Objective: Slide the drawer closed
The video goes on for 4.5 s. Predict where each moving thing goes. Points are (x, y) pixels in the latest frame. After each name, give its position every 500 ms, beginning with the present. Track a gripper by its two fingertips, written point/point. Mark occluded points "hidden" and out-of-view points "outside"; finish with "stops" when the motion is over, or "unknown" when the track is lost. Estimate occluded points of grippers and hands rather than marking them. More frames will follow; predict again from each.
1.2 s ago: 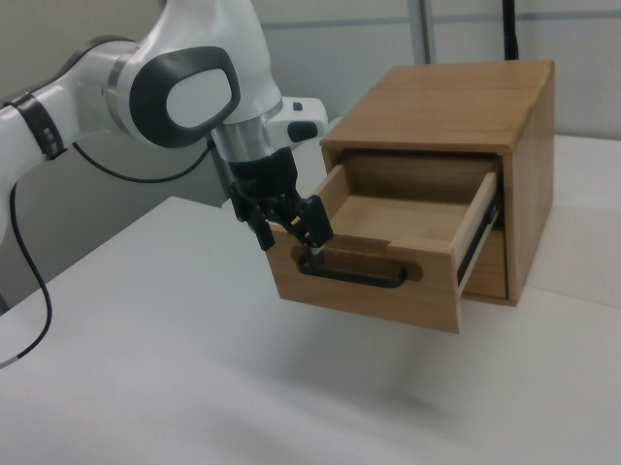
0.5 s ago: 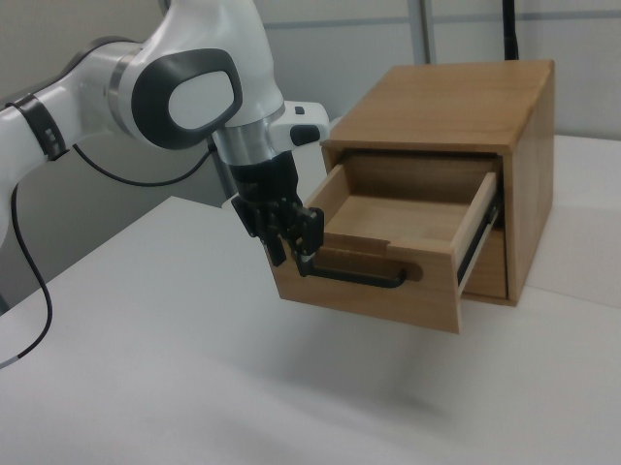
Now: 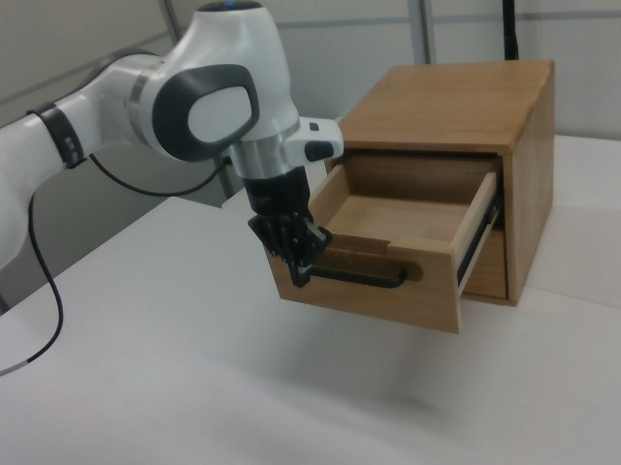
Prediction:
wooden drawer with black handle: (384, 239) (387, 236) (398, 220) (413, 198) (424, 181) (428, 175) (432, 170) (435, 164) stops
gripper: (305, 283)/(304, 283) (323, 299)/(322, 299) (346, 277)/(346, 277) (370, 245)/(370, 244) (384, 230)/(384, 230) (394, 213)/(394, 213) (401, 197)/(400, 197) (400, 201)/(400, 201) (358, 244)/(357, 244) (329, 255)/(328, 255)

